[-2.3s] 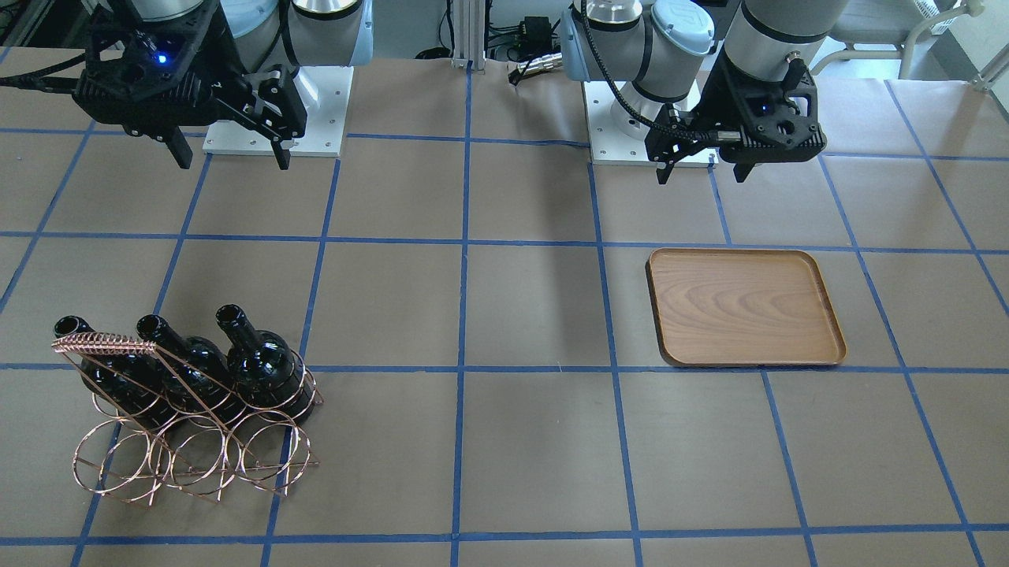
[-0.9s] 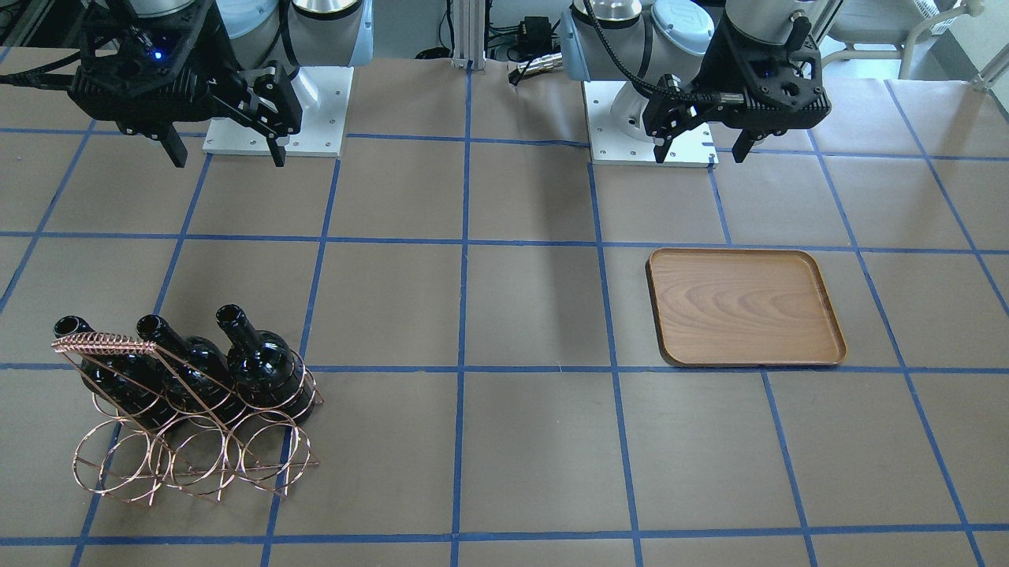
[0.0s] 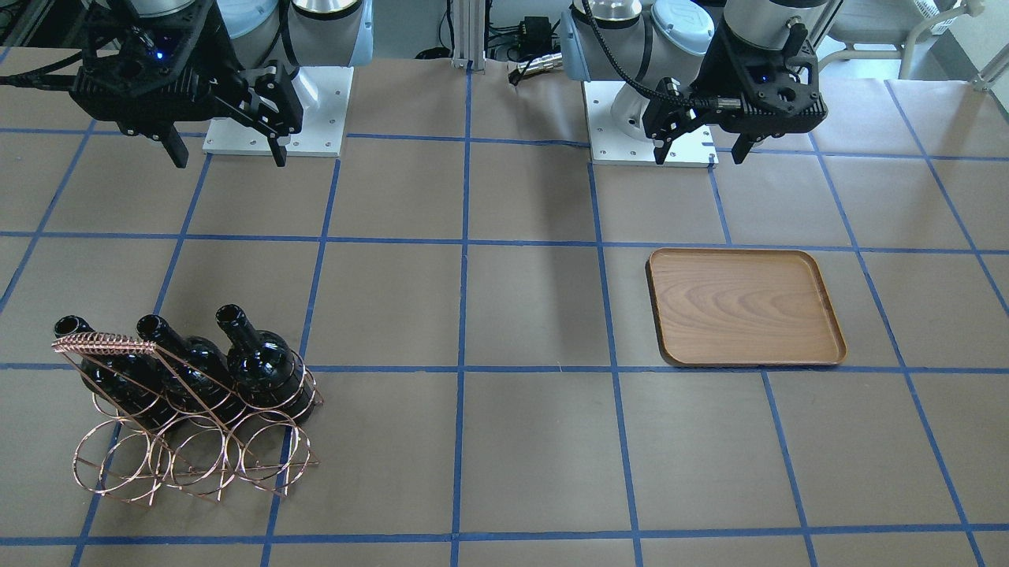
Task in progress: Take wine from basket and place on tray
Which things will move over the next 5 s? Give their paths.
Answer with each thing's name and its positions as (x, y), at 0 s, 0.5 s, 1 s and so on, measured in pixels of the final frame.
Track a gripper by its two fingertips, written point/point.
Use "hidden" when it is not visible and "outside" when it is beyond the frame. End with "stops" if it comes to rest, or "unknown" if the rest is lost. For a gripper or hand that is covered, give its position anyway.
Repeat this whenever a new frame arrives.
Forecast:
dark wine bottle: (192, 370) (192, 370) (192, 370) (192, 370) (192, 370) (192, 370) (192, 370) (194, 362) (204, 306) (215, 250) (250, 213)
robot's right gripper: (277, 165)/(185, 165) (278, 165)/(185, 165) (271, 173)/(178, 174) (196, 237)/(104, 239) (193, 313)/(108, 319) (199, 328)/(125, 334) (184, 337)/(140, 340) (158, 337)/(128, 339) (97, 284)/(61, 284) (122, 175)/(87, 174) (223, 156)/(195, 154)

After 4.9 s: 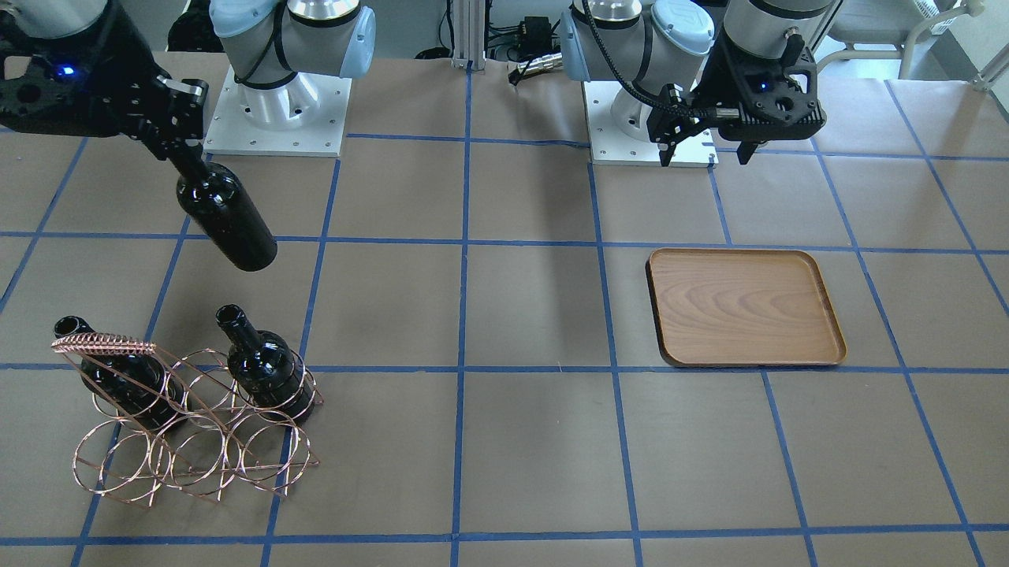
dark wine bottle: (222, 209) (320, 223) (382, 242) (437, 262) (492, 282) (491, 294) (490, 305) (489, 315) stops
robot's left gripper: (736, 161)/(665, 164) (736, 161)/(665, 164) (737, 161)/(665, 164) (737, 161)/(666, 163) (741, 161)/(669, 164) (742, 162)/(671, 165) (741, 163)/(669, 166) (741, 163)/(669, 166) (740, 163)/(669, 166) (735, 169)/(665, 172) (714, 177)/(643, 177)
robot's right gripper: (193, 157)/(164, 155) (308, 170)/(281, 167) (399, 197)/(373, 194) (462, 219)/(436, 216) (501, 237)/(477, 233) (501, 261)/(477, 257) (503, 273)/(479, 268) (502, 273)/(476, 268) (520, 267)/(450, 257) (411, 249)/(331, 242) (292, 205)/(203, 203)

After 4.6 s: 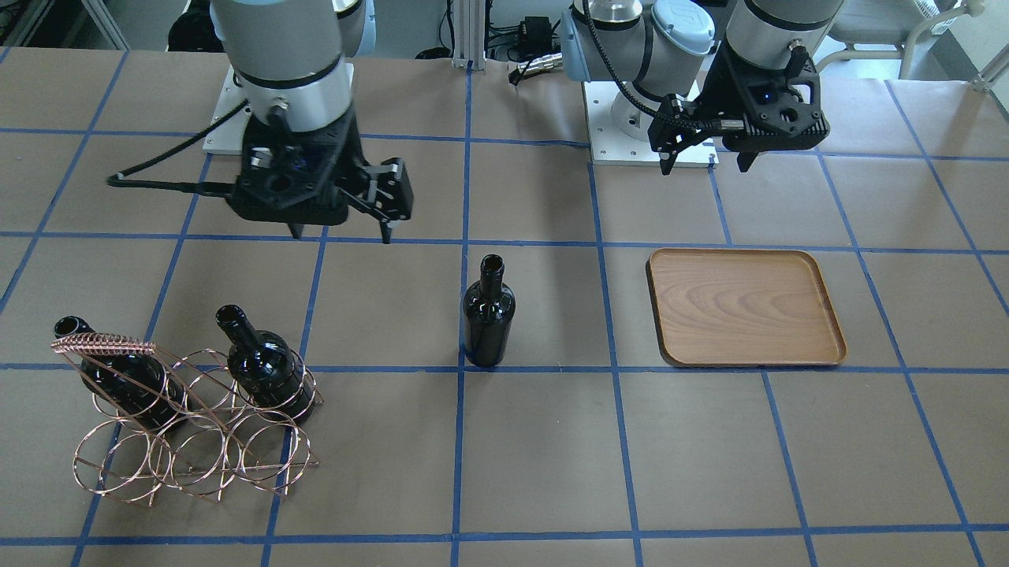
dark wine bottle: (489, 315) (489, 315) (489, 315) (489, 315) (489, 315) (489, 315) (489, 315) (490, 316) (491, 316) (549, 310) (631, 300)
robot's left gripper: (736, 169)/(665, 172) (703, 180)/(632, 179) (628, 198)/(552, 186) (550, 248)/(477, 229) (516, 274)/(449, 256) (516, 288)/(458, 273) (521, 290)/(467, 277) (518, 294)/(468, 282) (507, 292)/(482, 285) (533, 275)/(509, 269) (680, 271)/(653, 266)
robot's right gripper: (385, 242)/(304, 237) (288, 200)/(199, 198) (277, 169)/(186, 167) stops

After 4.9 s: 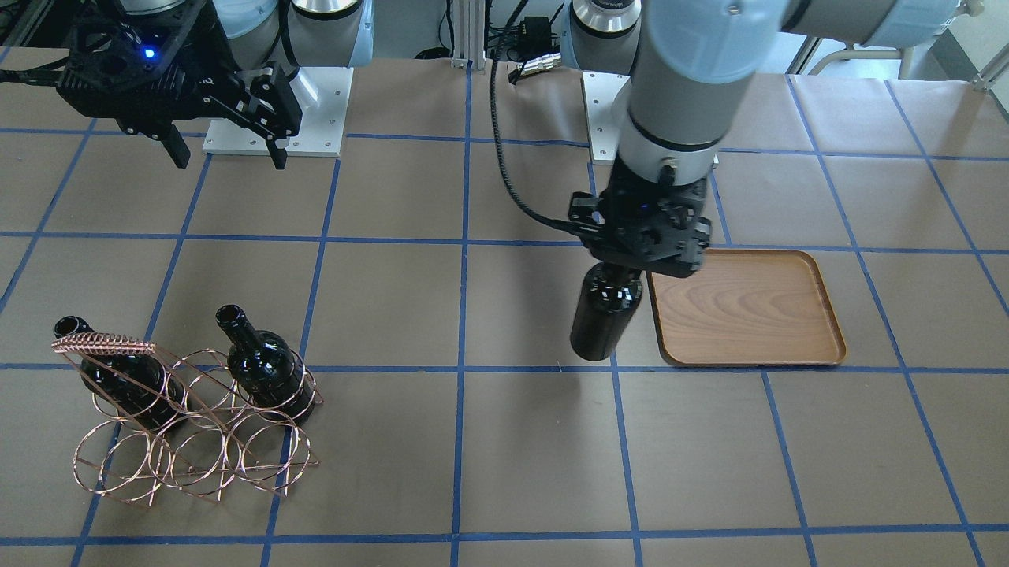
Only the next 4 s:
dark wine bottle: (607, 304) (690, 291) (773, 278) (790, 275) (781, 275) (775, 274) stops
robot's left gripper: (631, 272)/(604, 266) (784, 262)/(757, 259) (843, 247)/(819, 245) (836, 248)/(813, 246) (835, 249)/(814, 246) (823, 249)/(802, 245) (853, 234)/(798, 227) (860, 202)/(796, 203) (772, 185)/(700, 187)

